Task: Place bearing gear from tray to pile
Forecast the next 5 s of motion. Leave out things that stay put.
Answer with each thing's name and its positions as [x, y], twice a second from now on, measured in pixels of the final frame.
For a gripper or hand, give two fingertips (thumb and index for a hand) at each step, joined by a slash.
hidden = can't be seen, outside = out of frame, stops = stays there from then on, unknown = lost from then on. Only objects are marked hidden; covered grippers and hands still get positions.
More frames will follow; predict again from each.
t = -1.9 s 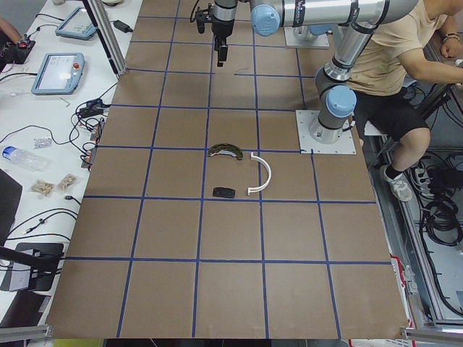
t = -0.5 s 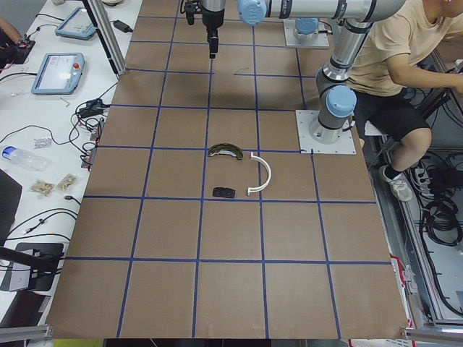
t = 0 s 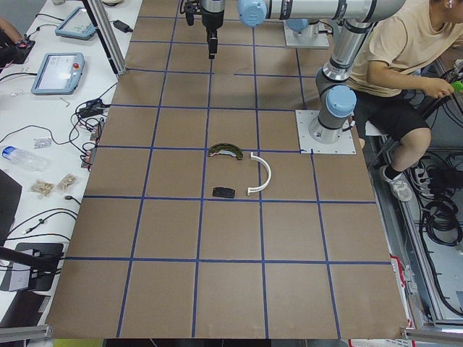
hand (as seen) of person in yellow shirt on the left: [450, 86]/[454, 91] [451, 83]/[453, 89] [452, 80]/[453, 87] [452, 78]/[453, 85] [453, 78]/[454, 85] [454, 78]/[455, 86] [451, 83]/[451, 91] [448, 87]/[448, 96] [444, 90]/[443, 99] [439, 91]/[439, 99] [444, 85]/[444, 93]
robot's right gripper: outside outside outside outside outside outside outside outside [203, 6]/[203, 4] [210, 33]/[210, 30] [219, 61]/[219, 58]

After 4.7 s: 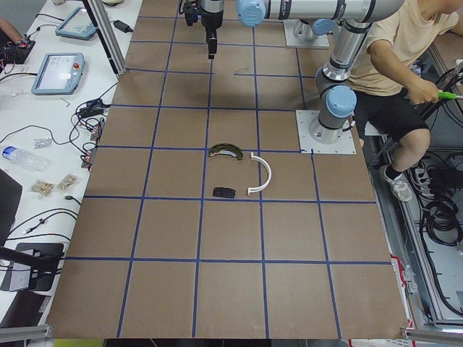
hand (as seen) of person in yellow shirt on the left: [437, 92]/[436, 100] [450, 78]/[450, 87] [462, 67]/[462, 75] outside outside outside outside outside outside outside outside
robot's left gripper: [211, 59]/[209, 44] [211, 59]/[209, 44] [212, 60]/[210, 45] [217, 64]/[215, 50] [226, 71]/[224, 58] [232, 79]/[230, 67] [230, 82]/[227, 70] [228, 84]/[226, 73] [227, 82]/[226, 77] [224, 77]/[223, 74] [218, 76]/[218, 73]
robot's right gripper: [213, 46]/[213, 44] [224, 70]/[224, 67] [223, 71]/[224, 65] [209, 45]/[212, 36] [202, 11]/[203, 2] outside outside outside outside stops

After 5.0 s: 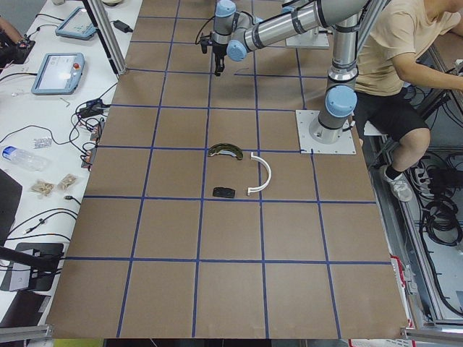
small black bearing gear: [218, 74] [218, 110] [218, 142] [222, 157] [225, 168] stops
hand (as seen) of person in yellow shirt on the left: outside outside outside outside outside outside [391, 108]/[387, 116] [385, 102]/[380, 109] [376, 93]/[371, 100] [378, 91]/[373, 96] [381, 88]/[376, 93]
hand (as seen) of person in yellow shirt on the right: outside outside outside outside outside outside outside outside [379, 96]/[379, 104] [394, 80]/[396, 84] [411, 63]/[415, 62]
robot's left gripper: [218, 76]/[218, 73] [212, 106]/[212, 102] [220, 147]/[221, 143] [226, 165]/[226, 161] [219, 167]/[222, 155] [211, 134]/[214, 118] [215, 66]/[214, 52] [219, 53]/[220, 39] stops
robot's right gripper: outside outside outside outside outside outside outside [205, 9]/[204, 7] [214, 32]/[214, 30] [220, 59]/[220, 56] [220, 80]/[220, 77]

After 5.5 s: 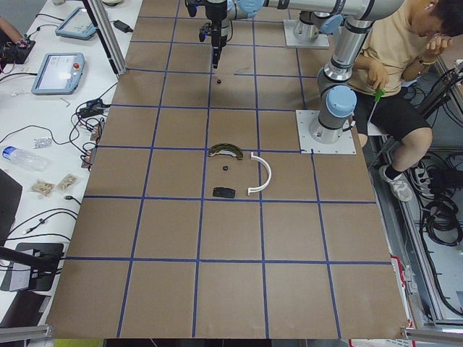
small black bearing gear: [218, 82] [218, 82] [218, 82] [218, 82] [218, 82] [218, 82] [218, 82] [217, 87] [218, 107] [218, 127] [221, 145]
hand (as seen) of person in yellow shirt on the left: [384, 86]/[379, 90] [388, 91]/[382, 96] [393, 98]/[388, 103] [395, 99]/[389, 105] [396, 99]/[390, 105] [398, 100]/[391, 105] [400, 101]/[392, 106] [403, 104]/[395, 109] [405, 106]/[398, 110] [407, 107]/[400, 111] [403, 104]/[396, 108]
hand (as seen) of person in yellow shirt on the right: [429, 43]/[435, 38] [427, 71]/[436, 68] [407, 90]/[406, 95] [399, 94]/[396, 101] [398, 94]/[395, 102] [398, 94]/[395, 102] [401, 94]/[397, 101] [406, 91]/[402, 98] [410, 91]/[406, 98] [413, 91]/[409, 98] [408, 90]/[404, 96]
robot's left gripper: [217, 54]/[218, 41] [212, 69]/[213, 56] [222, 84]/[222, 72] [223, 86]/[223, 74] [218, 84]/[218, 72] [218, 86]/[219, 74] [217, 86]/[218, 82] [216, 84]/[216, 81] [214, 91]/[214, 88] [217, 123]/[218, 119] [223, 162]/[225, 158]
robot's right gripper: [216, 68]/[218, 61] [209, 28]/[212, 18] outside outside stops

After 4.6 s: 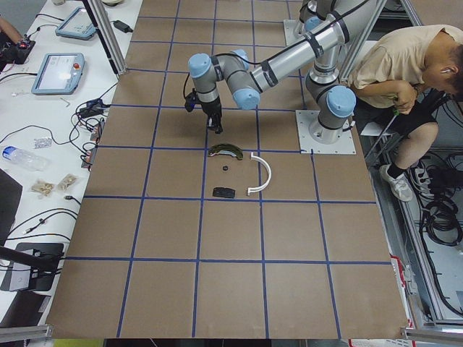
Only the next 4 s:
small black bearing gear: [218, 131] [221, 148] [224, 165] [226, 177] stops
hand (as seen) of person in yellow shirt on the left: [407, 108]/[400, 111] [402, 103]/[394, 107] [396, 98]/[389, 103] [392, 95]/[385, 100] [391, 95]/[385, 99] [391, 95]/[384, 99] [389, 95]/[383, 99] [387, 95]/[380, 100] [386, 95]/[379, 100]
hand (as seen) of person in yellow shirt on the right: [414, 91]/[410, 98] [406, 89]/[402, 96] [399, 87]/[395, 95] [393, 87]/[389, 95] [392, 90]/[387, 98] [391, 93]/[386, 102] [389, 95]/[383, 104] [386, 96]/[380, 106] [385, 97]/[378, 106]
robot's left gripper: [218, 132]/[219, 128] [224, 166]/[225, 161] [223, 171]/[225, 167] [221, 175]/[226, 162] [214, 159]/[220, 143] [216, 98]/[218, 83] [219, 57]/[219, 44] [215, 55]/[217, 41] [216, 54]/[217, 40]

